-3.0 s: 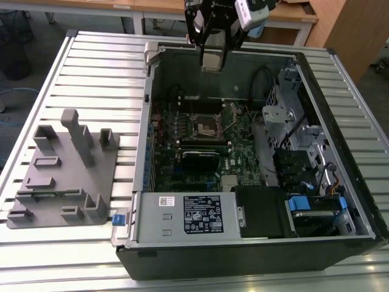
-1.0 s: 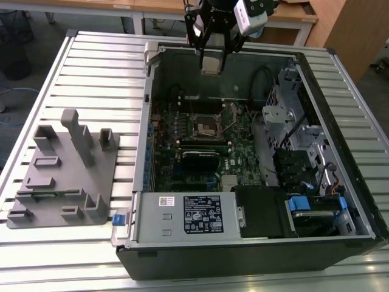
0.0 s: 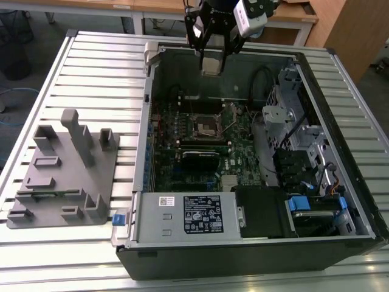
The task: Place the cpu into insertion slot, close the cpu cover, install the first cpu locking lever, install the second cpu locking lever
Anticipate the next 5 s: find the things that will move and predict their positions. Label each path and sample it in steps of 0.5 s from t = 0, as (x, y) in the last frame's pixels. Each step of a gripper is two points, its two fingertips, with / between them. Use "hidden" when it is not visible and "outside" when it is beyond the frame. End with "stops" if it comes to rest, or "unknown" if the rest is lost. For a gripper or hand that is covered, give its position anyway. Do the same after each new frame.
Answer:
square silver CPU: (211, 67) (211, 70) (210, 73) (210, 76) (210, 79) (210, 81) (209, 82) (209, 84) stops
black two-finger gripper: (201, 69)/(222, 71) (200, 72)/(221, 74) (200, 75)/(221, 77) (200, 78)/(221, 80) (199, 81)/(220, 83) (199, 83)/(220, 85) (199, 84)/(220, 86) (199, 85)/(219, 88) stops

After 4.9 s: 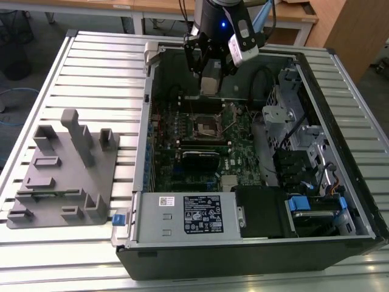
square silver CPU: (209, 86) (209, 87) (209, 88) (208, 90) (208, 92) stops
black two-finger gripper: (199, 88)/(219, 91) (199, 89)/(219, 91) (199, 90)/(219, 92) (199, 92)/(218, 94) (199, 94)/(218, 96) (199, 96)/(218, 98) stops

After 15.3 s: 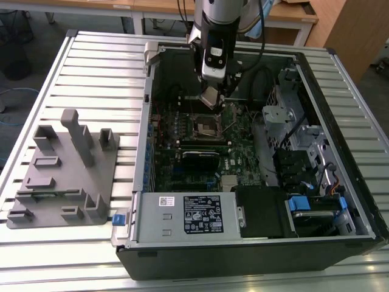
black two-finger gripper: (202, 94)/(217, 105) (203, 94)/(217, 106) (204, 94)/(216, 107) (205, 94)/(216, 108) (206, 94)/(215, 109) (207, 94)/(215, 110) (208, 94)/(214, 110) stops

